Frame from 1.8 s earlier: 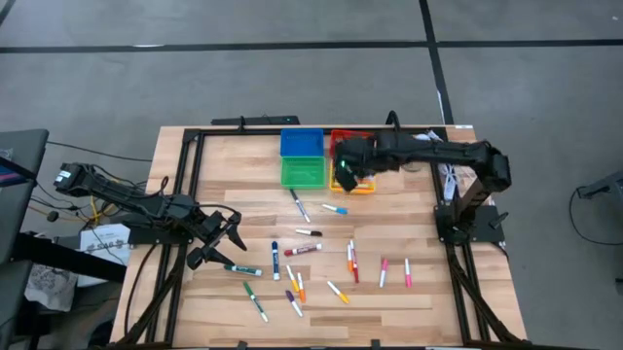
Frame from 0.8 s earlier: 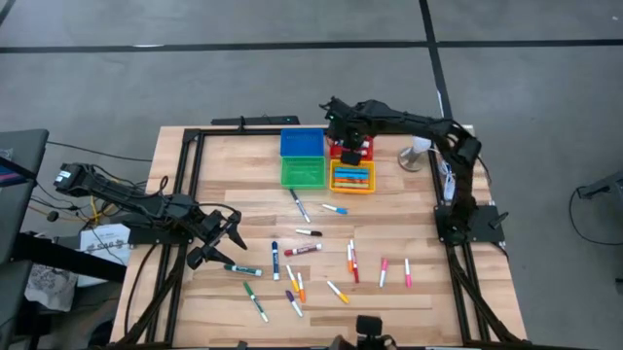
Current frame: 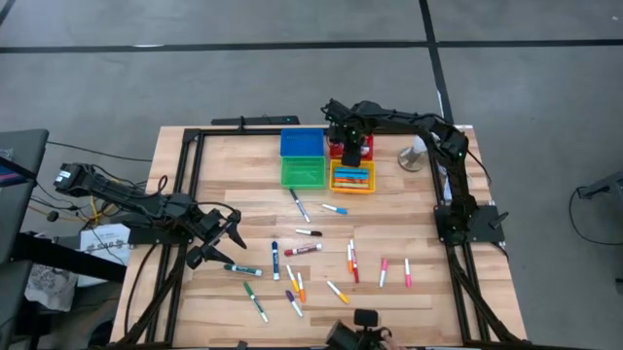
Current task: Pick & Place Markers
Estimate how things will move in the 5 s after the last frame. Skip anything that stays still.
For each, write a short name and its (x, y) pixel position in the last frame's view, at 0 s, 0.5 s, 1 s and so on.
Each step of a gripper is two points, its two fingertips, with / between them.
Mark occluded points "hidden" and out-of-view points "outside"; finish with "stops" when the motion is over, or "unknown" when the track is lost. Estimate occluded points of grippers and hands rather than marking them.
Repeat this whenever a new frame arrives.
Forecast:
robot's left gripper: (247, 250)/(234, 263) (247, 250)/(234, 263) (247, 250)/(234, 263) (247, 249)/(234, 263) (246, 249)/(233, 263) (244, 247)/(231, 261) (242, 245)/(228, 260) (242, 245)/(227, 259) (241, 244)/(227, 259) (249, 224)/(238, 239) (274, 239)/(265, 251)
robot's right gripper: (350, 151)/(351, 146) (346, 151)/(347, 146) (353, 145)/(353, 139) (349, 140)/(350, 134) (338, 168)/(339, 161) (349, 189)/(351, 182) (366, 187)/(369, 180) (388, 176)/(390, 170) (402, 176)/(404, 170) (413, 169)/(414, 164) (404, 174)/(404, 170)

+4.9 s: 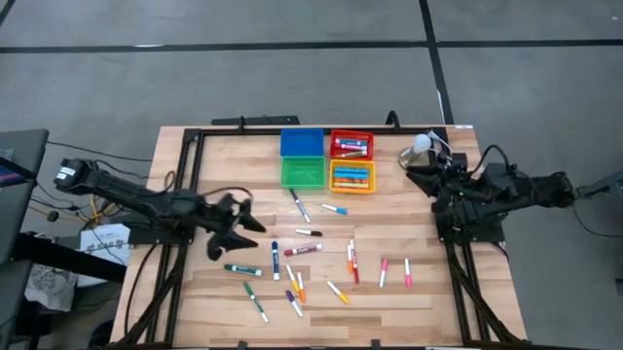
robot's left gripper: (267, 232)/(259, 245) (286, 253)/(279, 261) (286, 257)/(284, 262) (290, 248)/(292, 252) (281, 245)/(288, 247) (273, 231)/(282, 231) (273, 249)/(286, 249) (271, 253)/(284, 252) (267, 256)/(281, 255) (263, 262)/(278, 261) (254, 251)/(268, 251)
robot's right gripper: (406, 173)/(406, 169) (398, 179)/(399, 174) (396, 182)/(396, 177) (396, 185)/(396, 180) (392, 194)/(392, 188) (392, 205)/(391, 199) stops

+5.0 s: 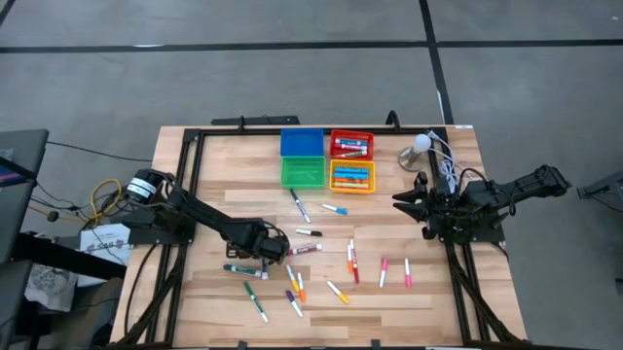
dark blue dry-erase marker: (265, 261) (268, 261) (270, 261) (271, 261) (271, 261) (270, 256) (271, 245) (280, 219) (310, 199) (314, 196) (319, 193)
robot's left gripper: (254, 251)/(268, 251) (257, 259)/(272, 259) (258, 256)/(272, 256) (258, 256)/(272, 256) (258, 257)/(273, 257) (263, 256)/(270, 256) (268, 244)/(273, 244) (282, 213)/(285, 212) (311, 193)/(313, 194) (323, 190)/(325, 190) (326, 184)/(327, 185)
robot's right gripper: (393, 204)/(392, 198) (394, 203)/(393, 197) (394, 203)/(393, 197) (394, 203)/(393, 197) (394, 203)/(393, 197) (394, 203)/(393, 197) (394, 204)/(393, 197) (394, 203)/(393, 197) (394, 195)/(393, 190) (393, 194)/(392, 189) (372, 204)/(371, 199)

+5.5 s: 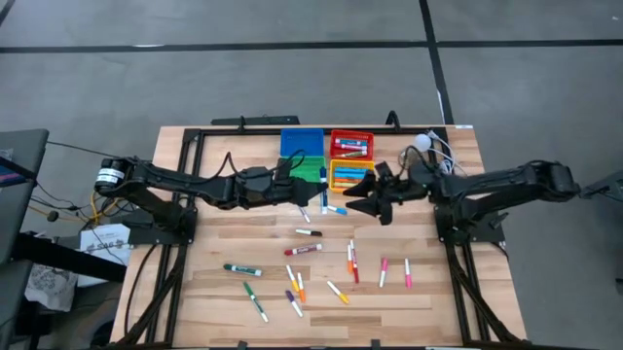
dark blue dry-erase marker: (323, 191) (323, 191) (323, 191) (323, 191) (323, 192) (324, 193) (348, 173) (348, 163) (348, 153) stops
robot's left gripper: (326, 185)/(328, 185) (326, 185)/(328, 185) (326, 186)/(327, 186) (326, 185)/(327, 186) (324, 183)/(329, 186) (315, 186)/(321, 194) (286, 190)/(292, 198) (279, 198)/(286, 206) stops
robot's right gripper: (346, 204)/(343, 194) (326, 204)/(323, 193) (316, 203)/(315, 194) (316, 201)/(316, 198) (316, 200)/(316, 198) (318, 201)/(318, 199) (340, 178)/(341, 175) (348, 147)/(350, 143) (353, 146)/(354, 143) stops

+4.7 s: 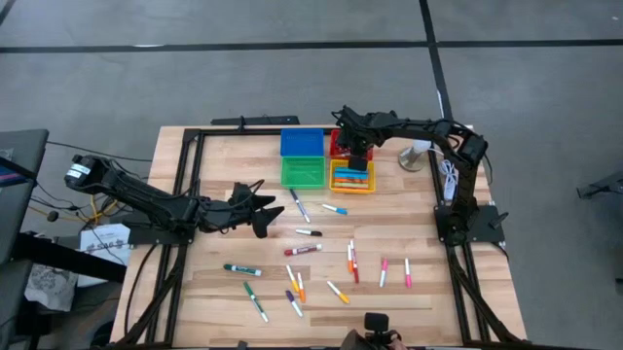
robot's left gripper: (277, 198)/(284, 208) (278, 198)/(285, 208) (278, 198)/(285, 208) (278, 199)/(285, 209) (279, 201)/(285, 211) (279, 200)/(285, 210) (286, 207)/(289, 218) (291, 224)/(295, 237) (283, 244)/(289, 255) (289, 246)/(295, 256) (260, 252)/(267, 267)
robot's right gripper: (354, 150)/(355, 147) (354, 151)/(355, 145) (350, 141)/(352, 134) (354, 137)/(356, 130) (386, 151)/(388, 144) (398, 180)/(399, 173) (413, 182)/(413, 176) (420, 178)/(420, 172) stops

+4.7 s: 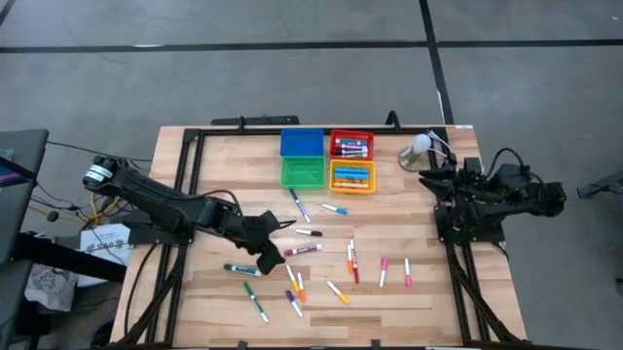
green dry-erase marker: (242, 269) (242, 269) (242, 269) (242, 269) (242, 269) (242, 269) (242, 269) (243, 269) (244, 266) (247, 262) (254, 247)
robot's left gripper: (277, 249)/(284, 261) (239, 247)/(246, 263) (238, 254)/(242, 271) (237, 257)/(239, 275) (244, 259)/(244, 277) (239, 261)/(240, 278) (242, 261)/(243, 278) (243, 261)/(244, 277) (245, 264)/(246, 271) (246, 262)/(246, 266) (255, 248)/(256, 252)

